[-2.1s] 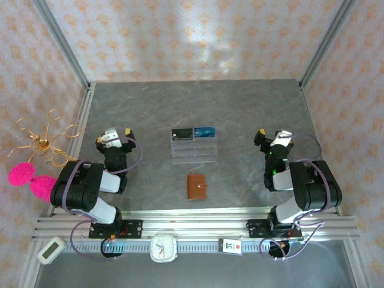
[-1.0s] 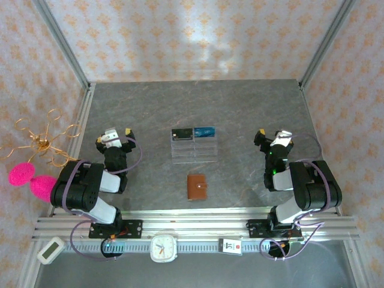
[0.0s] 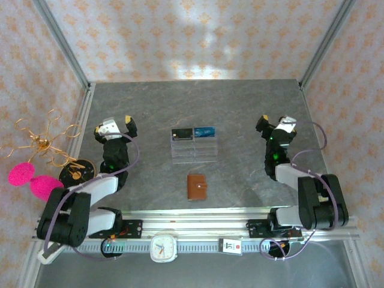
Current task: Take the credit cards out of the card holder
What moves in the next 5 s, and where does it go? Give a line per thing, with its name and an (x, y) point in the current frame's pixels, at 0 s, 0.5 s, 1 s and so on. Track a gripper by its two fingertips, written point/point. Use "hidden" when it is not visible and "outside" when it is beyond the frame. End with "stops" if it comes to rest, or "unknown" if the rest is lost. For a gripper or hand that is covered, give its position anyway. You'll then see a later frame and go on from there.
brown leather card holder: (197, 187) (197, 187) (197, 187) (196, 187) (193, 185) (195, 167) (189, 153) (188, 150) stops
robot's left gripper: (103, 124)/(125, 117) (99, 128)/(114, 117) (114, 134)/(123, 128) (131, 137)/(140, 134) (158, 154)/(168, 153) (171, 158)/(179, 161) (177, 157)/(182, 162) (181, 156)/(183, 159) (187, 155)/(188, 155) (186, 154)/(186, 154) (183, 155)/(184, 155)
robot's right gripper: (267, 117)/(286, 126) (246, 125)/(261, 136) (205, 164)/(217, 166) (198, 177)/(207, 177) (198, 178)/(198, 178) (201, 158)/(201, 158) (196, 142)/(196, 142) (192, 140)/(192, 140) (194, 138)/(201, 138) (186, 148)/(197, 146) (190, 148)/(193, 147)

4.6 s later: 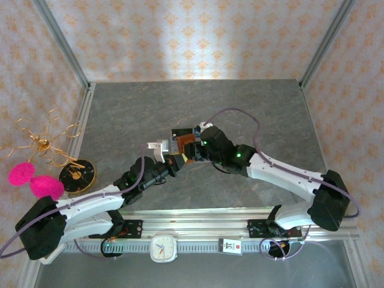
brown leather card holder: (188, 149) (186, 150) (186, 157) (187, 166) (188, 174) (188, 173) (190, 175) (193, 179) stops
robot's left gripper: (186, 154)/(186, 154) (183, 156)/(183, 156) (184, 159)/(184, 159) (184, 182)/(184, 182) (185, 181)/(185, 181) (185, 177)/(185, 177) (185, 178)/(185, 178) (183, 181)/(191, 179) (172, 168)/(183, 167) (177, 172)/(183, 171) (180, 171)/(183, 171)
robot's right gripper: (187, 147)/(198, 145) (192, 148)/(192, 148) (207, 155)/(207, 155) (214, 177)/(214, 177) (202, 177)/(212, 176) (197, 173)/(205, 173) (202, 172)/(202, 172) (208, 177)/(208, 177) (199, 172)/(199, 172) (214, 182)/(214, 182) (214, 182)/(214, 182)

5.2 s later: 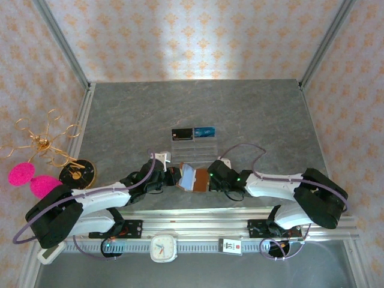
robot's left gripper: (181, 171)/(181, 171) (181, 171)/(181, 171) (179, 175)/(179, 175) (179, 176)/(179, 176) (179, 176)/(179, 176) (169, 174)/(173, 173) (181, 168)/(181, 168) (177, 181)/(177, 181) (179, 175)/(179, 175) (179, 183)/(179, 183) (181, 178)/(181, 178)
robot's right gripper: (215, 182)/(215, 182) (213, 172)/(222, 173) (185, 175)/(194, 173) (190, 179)/(200, 177) (199, 175)/(209, 174) (197, 184)/(199, 184) (198, 182)/(201, 182) (200, 180)/(202, 180) (199, 180)/(201, 180) (195, 180)/(199, 180) (187, 175)/(190, 175)

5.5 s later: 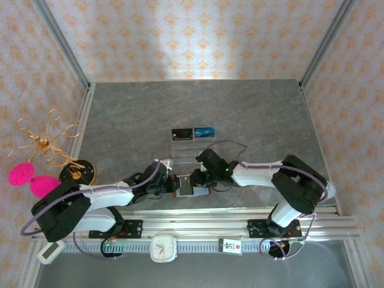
black credit card: (186, 185) (187, 185) (188, 185) (188, 185) (188, 184) (188, 184) (188, 184) (188, 184) (194, 181) (197, 179) (193, 179)
robot's left gripper: (180, 182)/(180, 182) (180, 182)/(180, 182) (181, 179)/(181, 179) (184, 182)/(184, 182) (184, 181)/(184, 181) (184, 181)/(184, 181) (184, 181)/(184, 181) (184, 181)/(184, 181) (184, 181)/(184, 181) (181, 175)/(182, 175) (174, 157)/(181, 159)
robot's right gripper: (191, 182)/(193, 182) (193, 181)/(196, 181) (192, 178)/(196, 178) (193, 182)/(197, 182) (197, 178)/(201, 178) (196, 178)/(203, 177) (193, 179)/(197, 179) (192, 184)/(195, 184) (200, 182)/(200, 182) (203, 176)/(203, 176) (198, 174)/(198, 174)

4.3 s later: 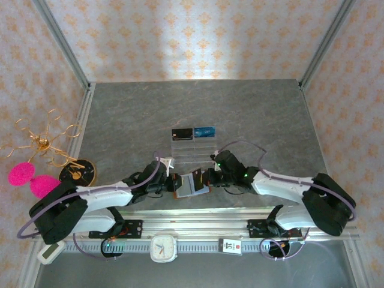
black credit card: (199, 179) (195, 179) (191, 179) (189, 179) (186, 173) (186, 160) (185, 147) (184, 145) (183, 153) (181, 143) (181, 128)
robot's left gripper: (182, 180)/(182, 180) (173, 162)/(179, 163) (179, 161)/(185, 166) (186, 168)/(187, 171) (182, 161)/(182, 161) (166, 141)/(166, 141) (168, 139)/(168, 139) (165, 138)/(166, 140) (174, 148)/(175, 149) (175, 148)/(175, 148) (177, 126)/(177, 126)
robot's right gripper: (202, 179)/(202, 179) (201, 174)/(201, 174) (196, 179)/(196, 179) (192, 175)/(192, 175) (189, 162)/(194, 156) (185, 155)/(190, 152) (178, 146)/(179, 145) (190, 143)/(190, 143) (187, 149)/(187, 149) (185, 147)/(187, 144) (214, 133)/(219, 130)

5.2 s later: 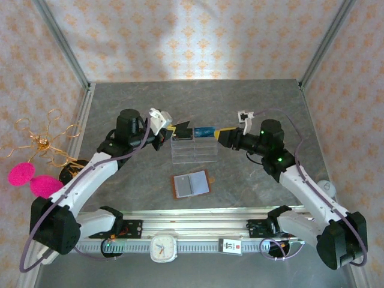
robot's left gripper: (175, 128)/(175, 128) (176, 122)/(176, 122) (180, 125)/(180, 125) (181, 125)/(181, 125) (182, 128)/(182, 128) (182, 124)/(182, 127) (180, 113)/(182, 118) (165, 118)/(172, 121) (141, 117)/(157, 121) (140, 119)/(156, 121) (140, 120)/(156, 121)
robot's right gripper: (215, 133)/(220, 131) (214, 133)/(218, 133) (214, 133)/(219, 133) (214, 133)/(219, 133) (215, 133)/(220, 133) (214, 134)/(219, 133) (214, 134)/(219, 133) (187, 132)/(201, 129) (171, 121)/(189, 117) (175, 122)/(192, 117) (176, 126)/(193, 121)

